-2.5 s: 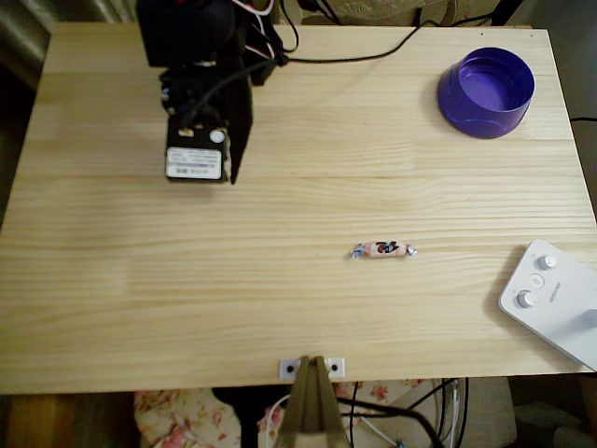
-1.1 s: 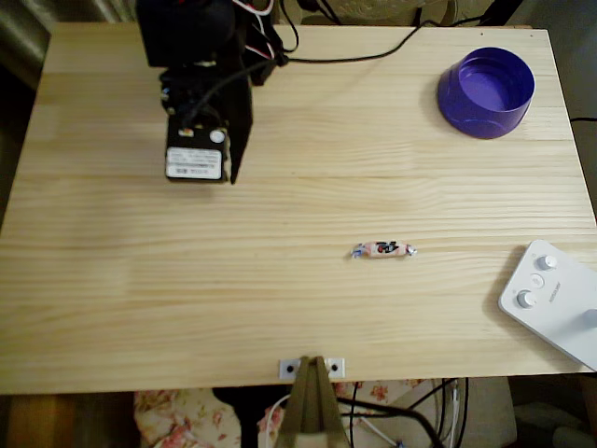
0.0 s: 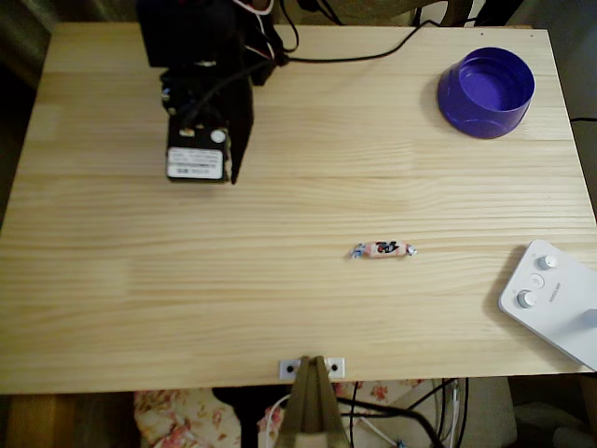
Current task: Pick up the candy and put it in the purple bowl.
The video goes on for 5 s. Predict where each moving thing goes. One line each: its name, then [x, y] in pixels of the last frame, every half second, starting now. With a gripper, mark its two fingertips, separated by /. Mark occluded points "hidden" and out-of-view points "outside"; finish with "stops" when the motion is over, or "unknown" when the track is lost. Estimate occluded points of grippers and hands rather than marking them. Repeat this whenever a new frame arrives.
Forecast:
gripper: [233, 183]/[232, 183] [234, 183]/[233, 183] [231, 178]/[231, 178] [267, 155]/[266, 156] [333, 188]/[333, 189] [385, 204]/[384, 204] [400, 223]/[400, 225] [390, 232]/[389, 239] [386, 240]/[385, 259] [381, 232]/[381, 249] [387, 242]/[387, 251]

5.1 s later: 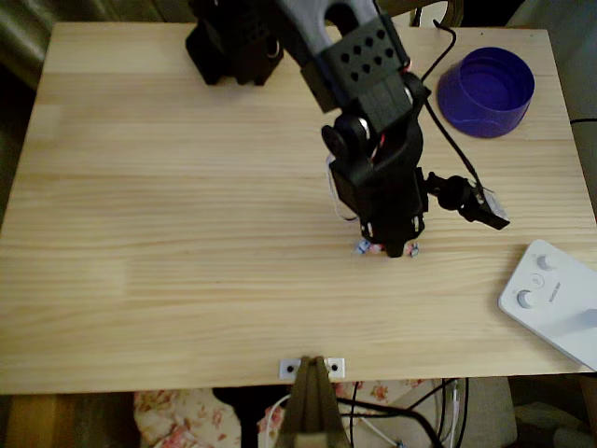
pink wrapped candy: [387, 247] [374, 251] [425, 130] [476, 8] [506, 9] [546, 10] [543, 40] [481, 77] [486, 82] [491, 88] [491, 88]
gripper: [389, 245]/[390, 253] [379, 247]/[377, 255] [397, 156]/[393, 163] outside/[486, 8] [522, 0]/[522, 9] outside [576, 25]/[576, 35] [554, 39]/[553, 53] [520, 76]/[520, 77] [401, 174]/[401, 174] [262, 210]/[262, 210]

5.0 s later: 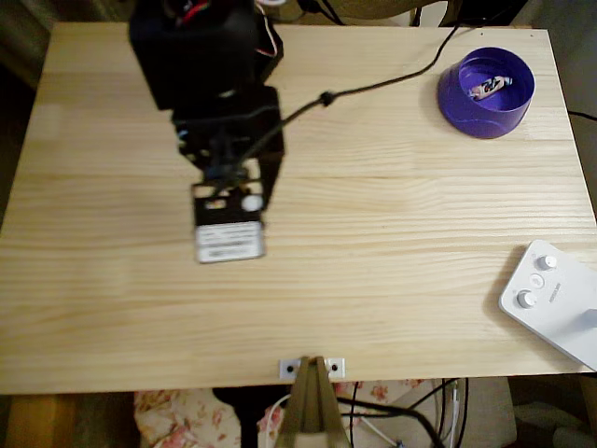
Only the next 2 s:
gripper: [262, 210]/[262, 210] [225, 192]/[225, 192] [226, 178]/[226, 178] stops

